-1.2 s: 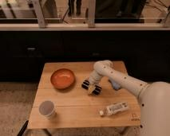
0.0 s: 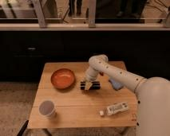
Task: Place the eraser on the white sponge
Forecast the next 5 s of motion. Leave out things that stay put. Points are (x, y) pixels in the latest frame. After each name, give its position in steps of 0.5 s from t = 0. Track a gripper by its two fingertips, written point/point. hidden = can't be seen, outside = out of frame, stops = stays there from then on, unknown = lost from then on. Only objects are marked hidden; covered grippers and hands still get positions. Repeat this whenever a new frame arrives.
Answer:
black striped eraser: (90, 86) (94, 83) (97, 80) (100, 79) (102, 78) (105, 78) (107, 78) (109, 79) (110, 80) (111, 80) (112, 81)
robot's right gripper: (84, 87)/(84, 86) (89, 84)/(88, 83) (91, 81)/(91, 81) (93, 80)/(93, 79) (96, 78)/(96, 78) (99, 78)/(99, 77) (101, 79)/(101, 78) (102, 79)/(102, 78) (104, 80)/(104, 79) (105, 80)/(105, 79) (106, 83)/(106, 78)

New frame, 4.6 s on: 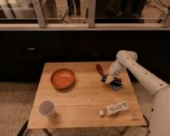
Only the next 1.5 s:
robot's right gripper: (105, 81)/(105, 79) (106, 83)/(106, 77) (107, 87)/(108, 74) (109, 87)/(109, 74)

